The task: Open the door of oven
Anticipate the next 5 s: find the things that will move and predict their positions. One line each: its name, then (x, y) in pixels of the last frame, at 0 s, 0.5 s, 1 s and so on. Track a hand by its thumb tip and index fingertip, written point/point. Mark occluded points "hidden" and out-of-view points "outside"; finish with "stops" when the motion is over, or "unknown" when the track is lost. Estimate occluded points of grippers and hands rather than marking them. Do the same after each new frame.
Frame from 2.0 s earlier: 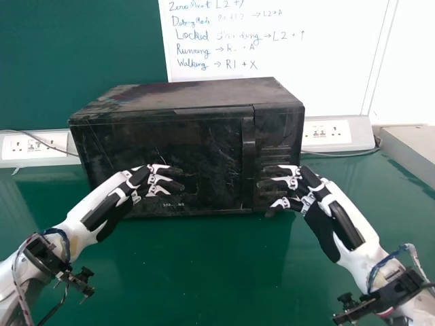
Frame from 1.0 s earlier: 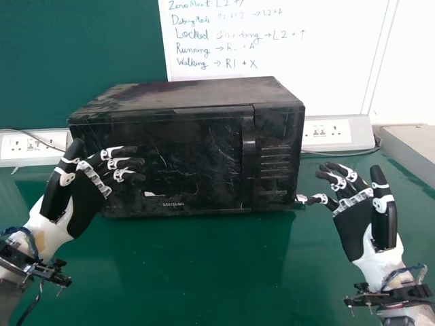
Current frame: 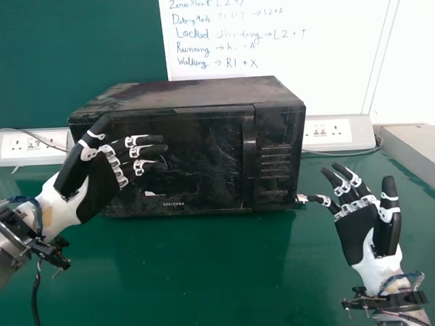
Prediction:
left robot hand: (108, 115)/(163, 139) (148, 111)/(191, 140) (179, 112)/(215, 140) (187, 113)/(220, 141) (201, 128)/(227, 155) (220, 130)/(242, 157) (232, 125)/(249, 151) (226, 122)/(241, 147) (219, 118)/(234, 143) (220, 120)/(236, 145) (225, 122)/(242, 148)
right robot hand: (388, 177)/(332, 164) (392, 179)/(334, 163) (399, 183)/(335, 162) (404, 185)/(339, 160) (409, 188)/(342, 161) (410, 188)/(343, 160) (413, 188)/(345, 159) stops

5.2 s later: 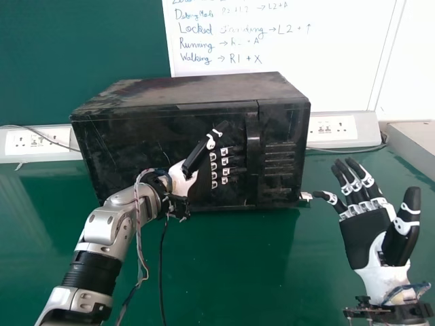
left robot hand: (227, 122)/(244, 148) (234, 121)/(249, 147) (240, 121)/(252, 146) (241, 121)/(252, 146) (237, 119)/(249, 146) (236, 118)/(250, 146) (244, 119)/(259, 148) (251, 118)/(265, 148) (256, 116)/(270, 147) stops

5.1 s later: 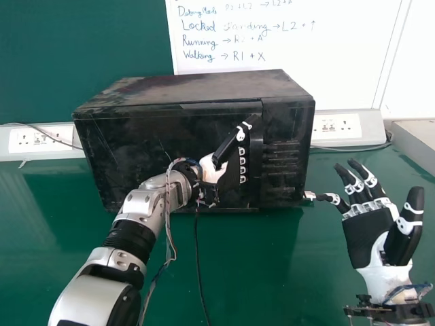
black microwave oven door: (174, 160) (174, 162) (174, 164) (175, 166) (174, 170) (173, 173) (171, 178) (167, 183) (167, 187) (163, 193) (157, 197)
left robot hand: (257, 115)/(271, 148) (253, 115)/(270, 149) (248, 114)/(269, 149) (243, 116)/(269, 151) (236, 126)/(270, 159) (227, 137)/(269, 168) (214, 148)/(263, 178) (196, 157)/(252, 192) (173, 160)/(242, 197) (154, 164)/(228, 211) (127, 167)/(211, 217)
right robot hand: (418, 187)/(349, 160) (419, 186)/(349, 160) (420, 185)/(350, 159) (421, 185)/(350, 159) (421, 184)/(351, 157) (421, 183)/(350, 156) (419, 182)/(349, 158) (419, 181)/(349, 159) stops

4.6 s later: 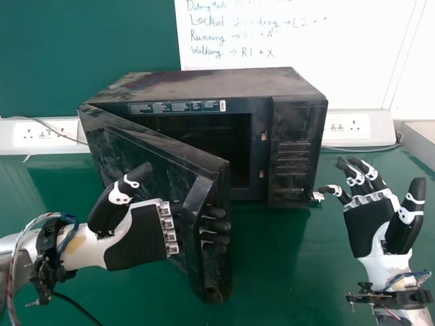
black microwave oven door: (162, 194) (156, 198) (144, 205) (107, 217) (60, 223) (48, 223) (42, 220) (37, 218) (31, 216) stops
left robot hand: (150, 164)/(226, 213) (122, 168)/(207, 217) (80, 191)/(184, 229) (0, 228)/(104, 258) (0, 261)/(10, 285) outside outside outside outside outside outside
right robot hand: (419, 178)/(348, 158) (419, 178)/(348, 157) (401, 170)/(348, 157) (419, 173)/(347, 158) (411, 164)/(349, 168) (402, 160)/(343, 156) (409, 163)/(346, 156) (417, 165)/(348, 156) (425, 168)/(350, 156) (419, 160)/(353, 159) (412, 152)/(355, 153)

